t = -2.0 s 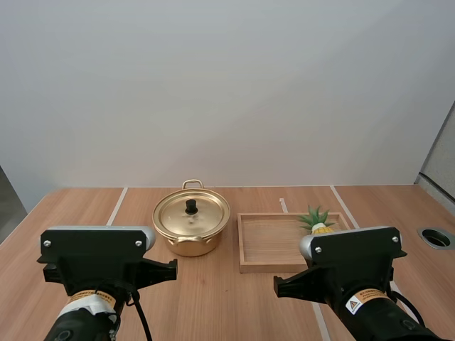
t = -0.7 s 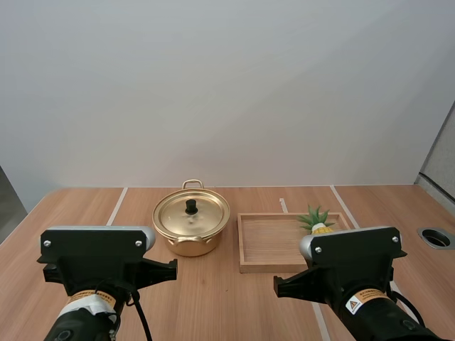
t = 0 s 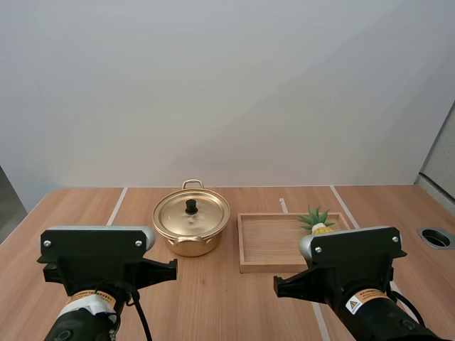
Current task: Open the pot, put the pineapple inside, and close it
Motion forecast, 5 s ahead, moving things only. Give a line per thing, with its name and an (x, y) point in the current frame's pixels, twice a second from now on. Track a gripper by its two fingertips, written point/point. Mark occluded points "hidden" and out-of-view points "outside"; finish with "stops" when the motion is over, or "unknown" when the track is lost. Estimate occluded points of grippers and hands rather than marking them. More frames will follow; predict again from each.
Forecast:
robot's left gripper: (130, 238)/(130, 238) (129, 221)/(129, 221) (113, 162)/(113, 162) (92, 108)/(92, 108) (71, 27)/(71, 27) (116, 32)/(116, 32) (143, 47)/(143, 47) (157, 90)/(157, 90) (157, 98)/(162, 99) (156, 123)/(191, 131) (166, 152)/(198, 159)
robot's right gripper: (310, 254)/(310, 254) (316, 229)/(316, 229) (344, 167)/(344, 167) (358, 113)/(358, 113) (368, 61)/(368, 61) (383, 56)/(383, 56) (381, 80)/(381, 80) (368, 119)/(368, 119) (363, 133)/(363, 133) stops

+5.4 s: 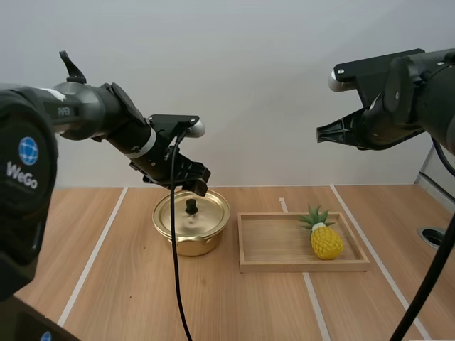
gold pot lid with black knob: (191, 212) (191, 212) (191, 212) (191, 210) (190, 209) (181, 167) (161, 65) (137, 0) hidden hidden hidden
robot's left gripper: (176, 187)/(205, 193) (178, 201)/(205, 206) (178, 204)/(204, 211) (182, 202)/(206, 208) (190, 204)/(199, 206) (184, 160)/(195, 163) (156, 52)/(171, 57) outside outside stops
robot's right gripper: (363, 140)/(363, 140) (363, 146)/(363, 146) (363, 148)/(363, 148) (361, 149)/(361, 149) (361, 149)/(361, 149) (361, 149)/(361, 149) (361, 149)/(361, 149) (361, 149)/(361, 149) (362, 153)/(362, 153) (342, 167)/(342, 167) (336, 181)/(342, 181)

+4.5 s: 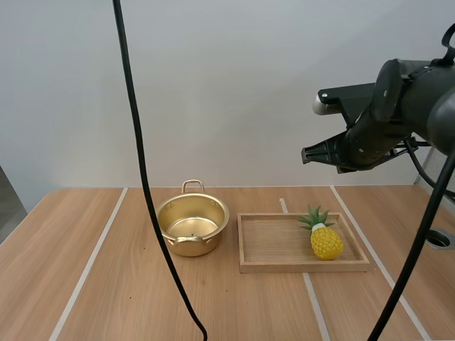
toy pineapple: (323, 237) (323, 237) (323, 237) (323, 237) (323, 237) (322, 236) (322, 236) (323, 226) (333, 141) (306, 119) (243, 139)
robot's right gripper: (342, 167)/(342, 167) (336, 181)/(342, 181) (321, 199)/(357, 194) (314, 223)/(348, 219) (312, 248)/(344, 243) (308, 254)/(338, 248) (308, 253)/(334, 248) (308, 239)/(335, 234) (311, 154)/(344, 150) (278, 138)/(312, 131) (220, 162)/(250, 148)

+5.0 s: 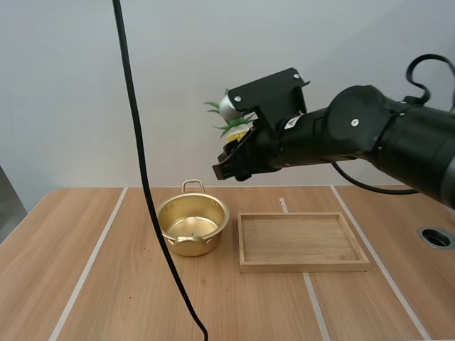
toy pineapple: (243, 139) (227, 156) (211, 172) (196, 189) (193, 204) (194, 213) (195, 214) (195, 215) stops
robot's right gripper: (220, 162)/(250, 148) (201, 179)/(228, 165) (202, 205)/(225, 191) (183, 201)/(206, 187) (183, 221)/(205, 207) (183, 233)/(204, 219) (191, 235)/(212, 222) (191, 236)/(213, 224) (190, 237)/(214, 223) (178, 204)/(203, 192) (172, 180)/(199, 169)

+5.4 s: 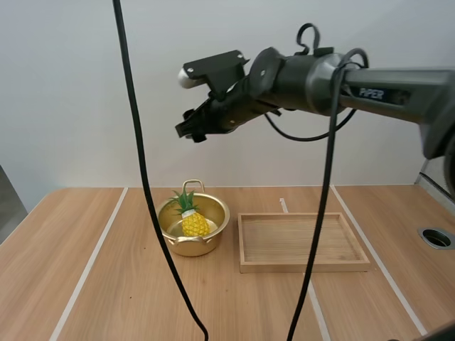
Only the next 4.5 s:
gold pot lid with black knob: hidden hidden hidden hidden hidden (173, 0) (176, 56) (181, 148) (183, 178) (187, 192)
robot's left gripper: outside outside outside outside outside outside (169, 56)/(185, 62) (177, 137)/(190, 142) (180, 166)/(192, 170) (186, 180)/(197, 185)
robot's right gripper: (190, 129)/(220, 119) (264, 60)/(302, 57) (318, 29)/(356, 28) (340, 35)/(340, 35) (354, 17)/(354, 17) (355, 16)/(355, 16) (351, 24)/(351, 24) (350, 30)/(350, 30) (346, 35)/(346, 35) (343, 42)/(343, 42)

